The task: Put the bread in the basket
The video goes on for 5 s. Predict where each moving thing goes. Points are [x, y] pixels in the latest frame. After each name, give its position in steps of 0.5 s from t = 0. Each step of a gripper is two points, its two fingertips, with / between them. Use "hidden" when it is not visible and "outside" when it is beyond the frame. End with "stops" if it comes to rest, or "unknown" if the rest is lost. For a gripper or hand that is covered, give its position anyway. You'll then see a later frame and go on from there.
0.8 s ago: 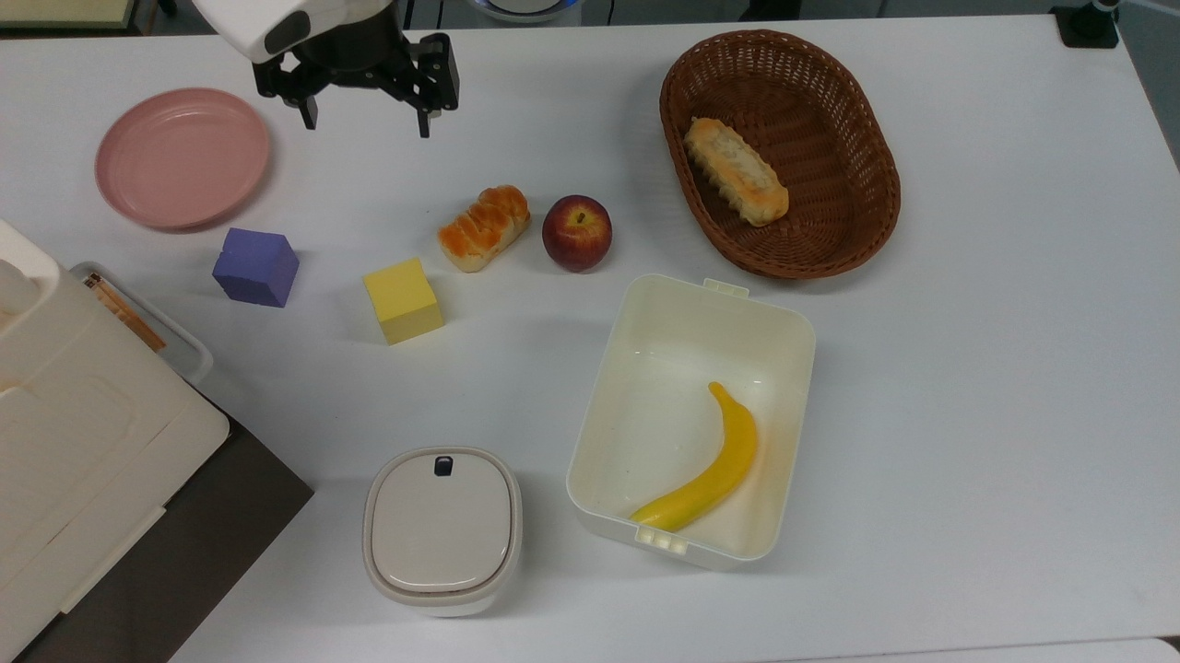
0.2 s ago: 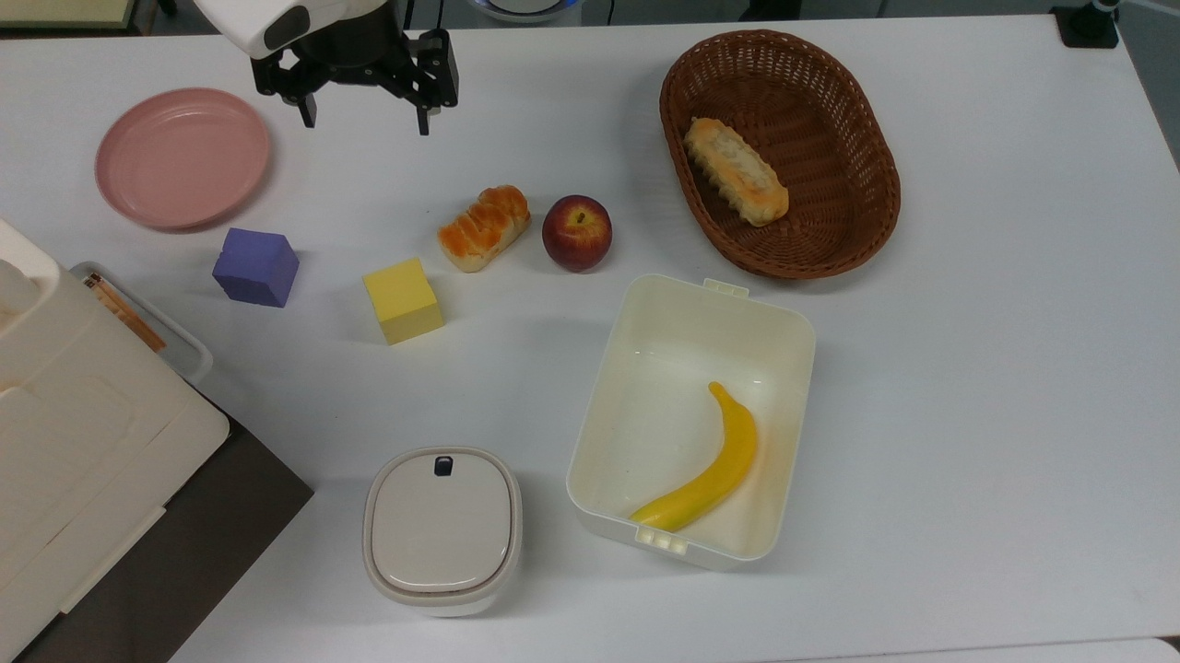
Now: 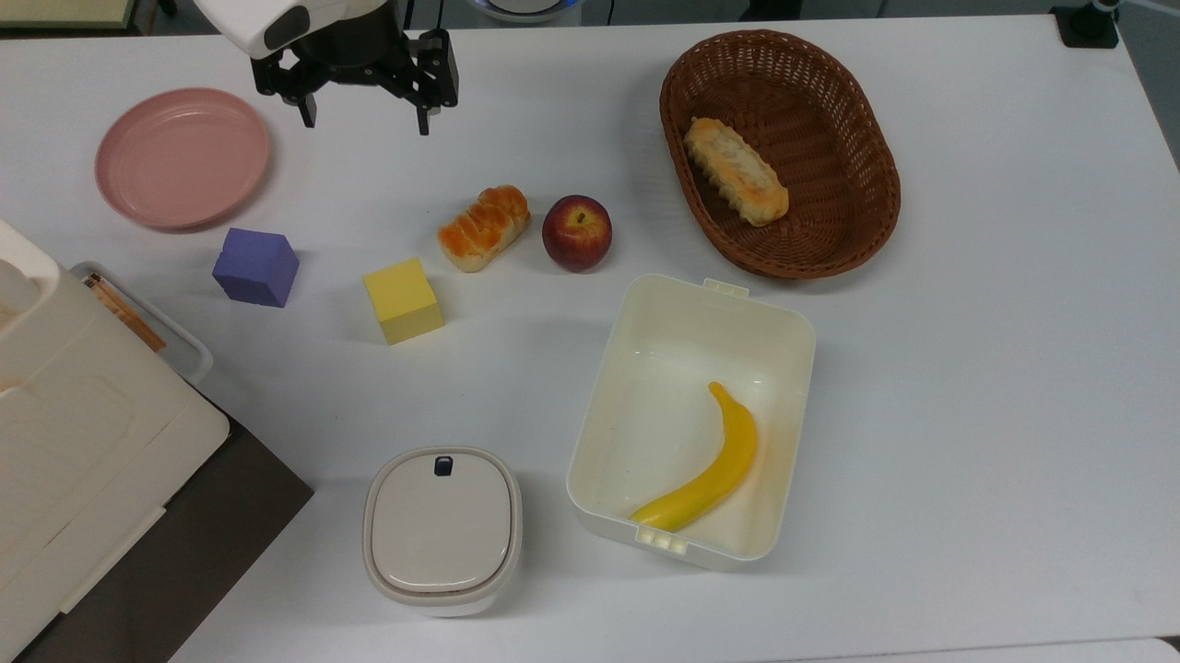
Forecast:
golden croissant bread: [483, 227] [483, 227] [483, 227] [483, 227] [483, 227] [483, 227] [483, 227] [483, 227] [481, 230] [473, 207] [587, 179]
gripper: [317, 118]/[419, 126] [317, 119]/[419, 126] [325, 120]/[427, 126] [348, 116]/[446, 120] [370, 155]/[459, 151] [404, 192]/[485, 184] [414, 217]/[492, 210] [445, 231]/[482, 229] [460, 230]/[463, 230] [451, 199]/[454, 199] [565, 165]/[568, 165]

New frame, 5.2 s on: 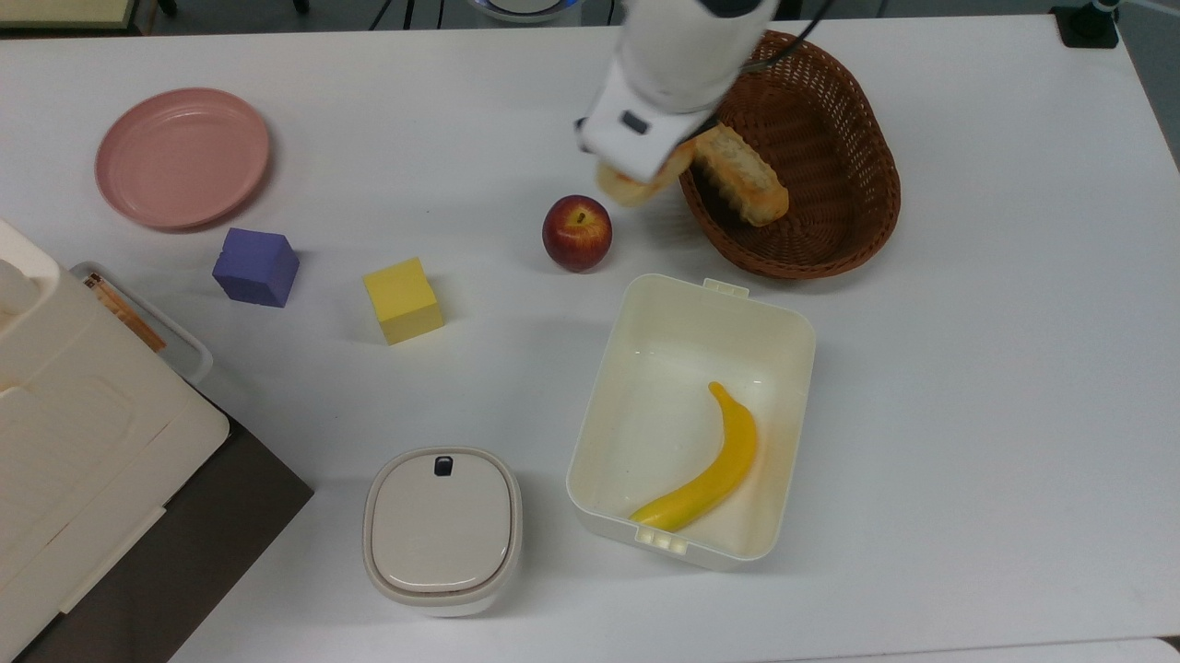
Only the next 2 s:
golden croissant bread: [645, 166] [771, 212] [842, 228] stops
gripper: [627, 156]/[630, 155] [707, 131]/[750, 123] [568, 137]/[659, 129] [412, 135]/[510, 138] [338, 150]/[439, 148]

